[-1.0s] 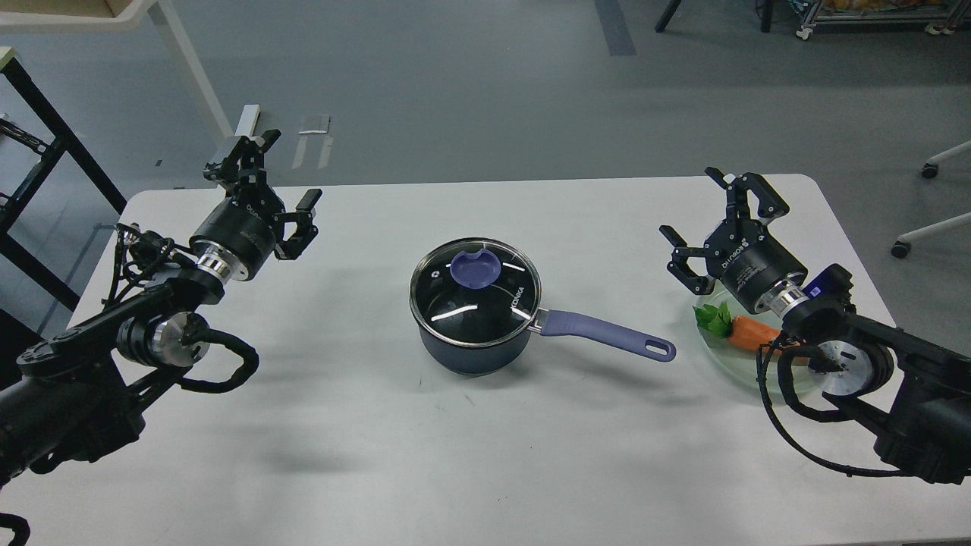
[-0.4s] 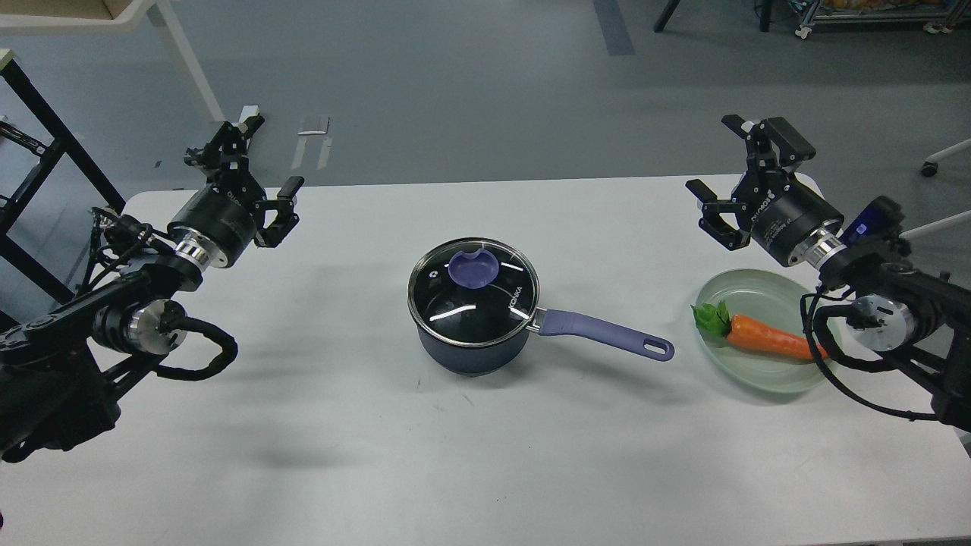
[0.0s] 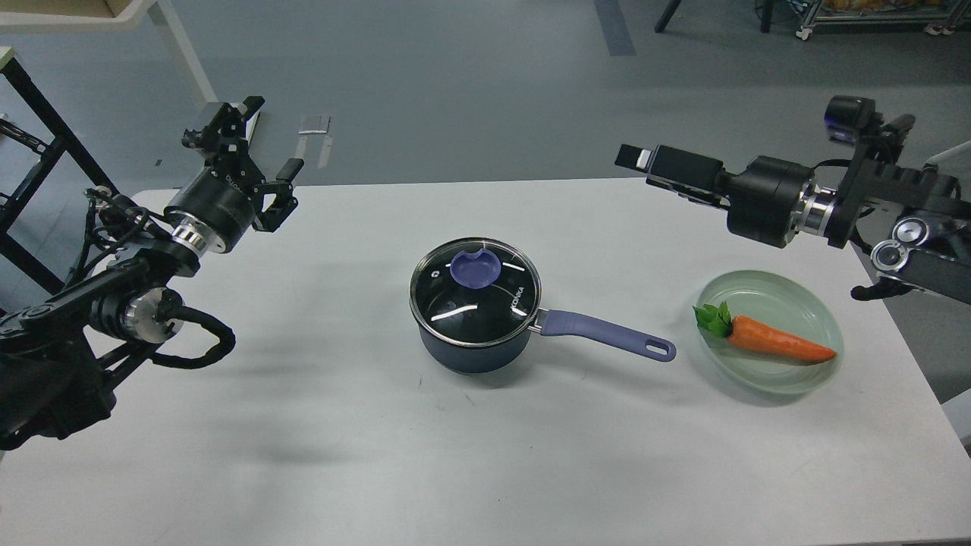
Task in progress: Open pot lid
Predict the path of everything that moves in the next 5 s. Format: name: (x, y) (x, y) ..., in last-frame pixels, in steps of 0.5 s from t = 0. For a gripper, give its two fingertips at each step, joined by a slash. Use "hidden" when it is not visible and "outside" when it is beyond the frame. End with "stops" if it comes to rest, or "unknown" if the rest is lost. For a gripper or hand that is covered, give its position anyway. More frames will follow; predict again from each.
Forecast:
glass lid with purple knob: (475, 290) (475, 290) (475, 290) (476, 289) (476, 288) (475, 288) (475, 288) (475, 288) (476, 290) (405, 220) (278, 303)
robot's left gripper: (261, 98)/(299, 156) (273, 92)/(312, 152) (278, 93)/(317, 152) (284, 94)/(322, 153) (351, 101)/(358, 154) (490, 261)/(460, 208) (503, 291)/(481, 231) (500, 291)/(479, 241) (499, 284)/(490, 262) (426, 208)/(414, 186) (298, 292)/(284, 271)
robot's right gripper: (607, 169)/(638, 181) (596, 359)/(621, 312) (588, 368)/(602, 335) (599, 354)/(606, 334) (601, 351)/(608, 334) (600, 352)/(606, 335) stops

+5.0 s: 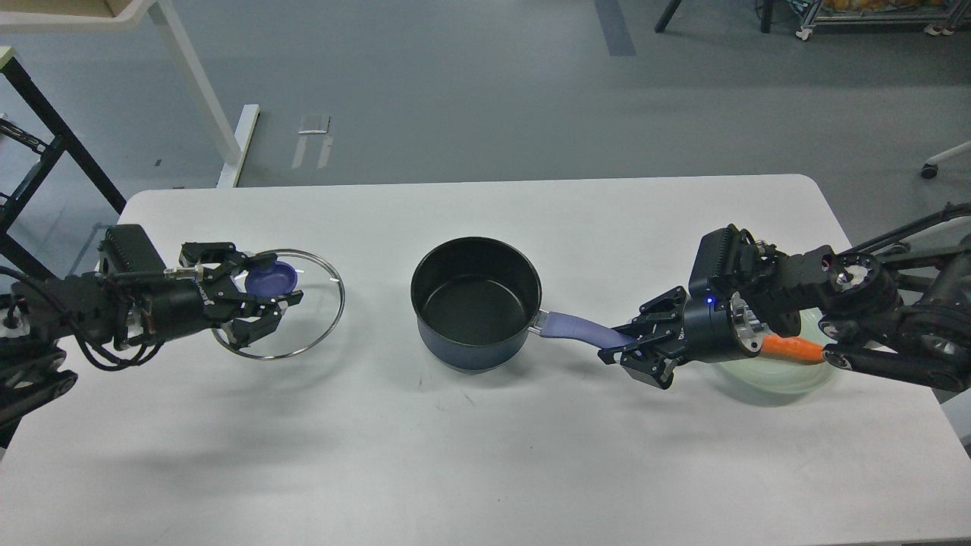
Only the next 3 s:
glass lid with purple knob: (278, 303) (257, 335) (264, 344) stops
robot's left gripper: (298, 292)/(284, 271) (277, 330)/(255, 302) (282, 344)/(248, 302) (297, 288)/(255, 258) (259, 79)/(272, 139) (267, 68)/(292, 129) (278, 99)/(303, 158)
robot's right gripper: (599, 359)/(606, 342) (600, 358)/(607, 340) (599, 356)/(606, 339) (599, 357)/(607, 338) (599, 358)/(608, 337) (605, 346)/(629, 299) (637, 122)/(664, 146)

